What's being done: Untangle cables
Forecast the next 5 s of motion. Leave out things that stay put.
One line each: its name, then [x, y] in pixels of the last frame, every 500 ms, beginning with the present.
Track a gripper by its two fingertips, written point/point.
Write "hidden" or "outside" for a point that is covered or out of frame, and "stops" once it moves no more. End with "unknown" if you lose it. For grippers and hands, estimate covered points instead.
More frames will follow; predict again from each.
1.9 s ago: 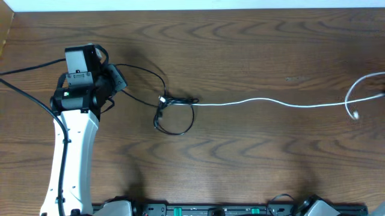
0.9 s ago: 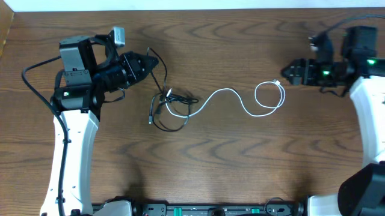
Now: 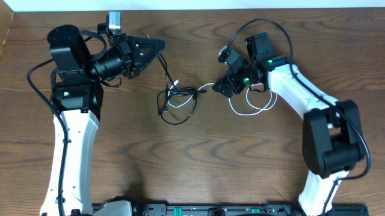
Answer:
white cable: [233, 99] [231, 99] [229, 103] [241, 123] [247, 143] [247, 123] [255, 124] [267, 110] [288, 55] [299, 39] [350, 41]
shorter black cable: [170, 87] [167, 87] [167, 86] [163, 89] [159, 97] [174, 105] [187, 110] [196, 125] [208, 125] stops
longer black cable: [179, 103] [174, 103] [173, 100] [173, 104] [173, 118] [190, 119] [210, 118] [217, 119] [224, 117] stops
robot's left gripper: [163, 44]/[163, 43] [163, 43]/[163, 42] [160, 40]/[161, 40] [128, 48]/[128, 47] [132, 69]/[133, 68] [136, 94]/[150, 90] [145, 95]/[160, 93] [146, 97]/[161, 95] [146, 97]/[161, 95] [146, 97]/[161, 95] [147, 89]/[162, 88]
robot's right gripper: [214, 88]/[226, 75] [209, 93]/[219, 81] [220, 95]/[220, 95] [243, 134]/[243, 134] [238, 129]/[238, 129] [263, 104]/[263, 104] [266, 103]/[266, 103] [300, 78]/[300, 78] outside outside outside

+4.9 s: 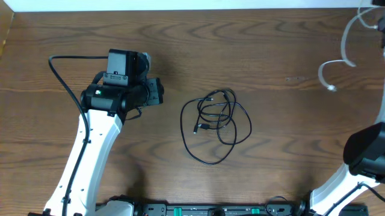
white cable: [346, 45] [368, 25] [360, 26] [362, 26] hidden hidden hidden hidden [362, 26] stops
shorter black cable: [208, 125] [208, 125] [208, 125] [208, 125] [208, 125] [206, 125] [205, 125] [199, 122] [192, 119] [194, 120] [190, 118]
longer black cable: [224, 117] [224, 117] [224, 117] [224, 117] [224, 117] [223, 117] [221, 116] [213, 109] [205, 101] [208, 104] [205, 106]
robot's left gripper: [147, 91]/[162, 89] [147, 89]/[162, 87] [147, 89]/[162, 87] [157, 90]/[172, 89] [205, 98]/[218, 100] [224, 112]/[231, 113] [225, 107]/[227, 108] [222, 95]/[223, 95] [203, 85]/[204, 85] [204, 84]/[205, 84] [205, 82]/[206, 82]
robot's right gripper: outside outside [366, 20]/outside [328, 20]/[359, 24] [294, 34]/[320, 38] [292, 37]/[318, 42] [282, 44]/[307, 47] [259, 57]/[281, 60] [226, 70]/[242, 69] [214, 85]/[220, 80] [205, 86]/[209, 81]

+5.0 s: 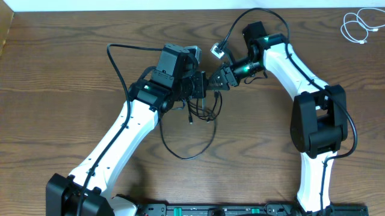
shorter black cable: [190, 118] [192, 114] [194, 109] [196, 104] [165, 98] [149, 98] [152, 106] [149, 105] [144, 101] [150, 94] [162, 88]
longer black cable: [205, 106] [208, 101] [210, 96] [213, 91] [238, 94] [255, 92] [262, 81] [287, 79] [312, 94] [327, 93] [335, 77]
robot's left gripper: [205, 82]/[206, 82] [201, 81]/[202, 81] [202, 80]/[203, 79] [172, 78]/[173, 78] [122, 80]/[123, 80] [97, 89]/[98, 88] [122, 87]/[123, 86] [115, 90]/[116, 89] [91, 87]/[92, 87] [120, 82]/[121, 81] [145, 78]/[146, 77]
robot's right gripper: [205, 86]/[209, 81] [213, 69]/[218, 67] [198, 78]/[201, 77] [231, 65]/[231, 65] [278, 50]/[278, 50] [325, 35]/[325, 35] [324, 21]/[324, 21] outside outside outside outside

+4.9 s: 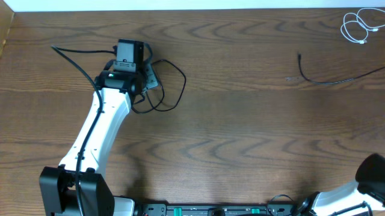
shorter black cable: [160, 89] [168, 85] [176, 82] [183, 78] [223, 87] [223, 91] [224, 91] [238, 80] [291, 76] [343, 72] [339, 89]
longer black cable: [334, 76] [340, 79] [346, 81] [352, 84] stops
robot's left gripper: [142, 78]/[143, 78] [148, 79]/[149, 79] [155, 81]/[156, 81] [198, 64]/[199, 64] [218, 60]/[218, 60] [220, 66]/[220, 66] [226, 70]/[226, 71] [224, 70]/[228, 71] [220, 72]/[227, 75] [196, 84]/[212, 81] [190, 85]/[207, 83]
robot's right gripper: outside outside [384, 37]/outside [294, 40]/[311, 48] [241, 48]/[251, 41] [242, 67]/[242, 49] [222, 58]/[222, 56] [257, 36]/[257, 36] [342, 11]/[342, 11] outside outside

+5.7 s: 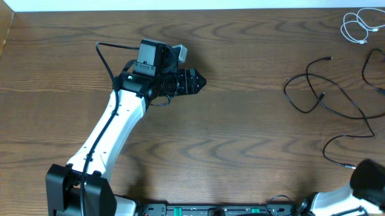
shorter black cable: [333, 113] [333, 113] [333, 113] [333, 113] [333, 113] [329, 101] [337, 68] [340, 45] [335, 33] [310, 44] [286, 40]
robot's left gripper: [187, 84]/[205, 82] [187, 85]/[204, 83] [187, 85]/[204, 83] [187, 85]/[204, 83] [183, 86]/[201, 84] [182, 86]/[200, 84] [182, 86]/[200, 84] [182, 86]/[200, 83] [180, 86]/[199, 83] [177, 86]/[195, 83] [175, 87]/[194, 84]
robot's right gripper: [384, 61]/outside outside [384, 117]/outside [369, 123]/[384, 141] [357, 133]/[363, 143] [361, 120]/[361, 120] outside outside outside outside outside

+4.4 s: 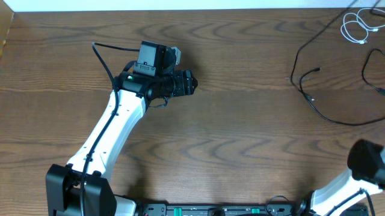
shorter black cable: [318, 46] [282, 39] [305, 43] [327, 48] [350, 56] [370, 80] [378, 94] [378, 94] hidden hidden hidden
longer black cable: [349, 95] [350, 94] [352, 94] [355, 94] stops
robot's left gripper: [177, 86]/[196, 83] [176, 86]/[194, 84] [173, 88]/[193, 86] [173, 88]/[192, 86] [172, 88]/[191, 86] [172, 88]/[191, 86] [171, 88]/[191, 85] [164, 90]/[191, 87] stops
robot's right gripper: outside outside outside outside outside outside outside [331, 35]/[366, 45] [283, 61]/[323, 55] [282, 63]/[322, 55] [305, 67]/[349, 63]

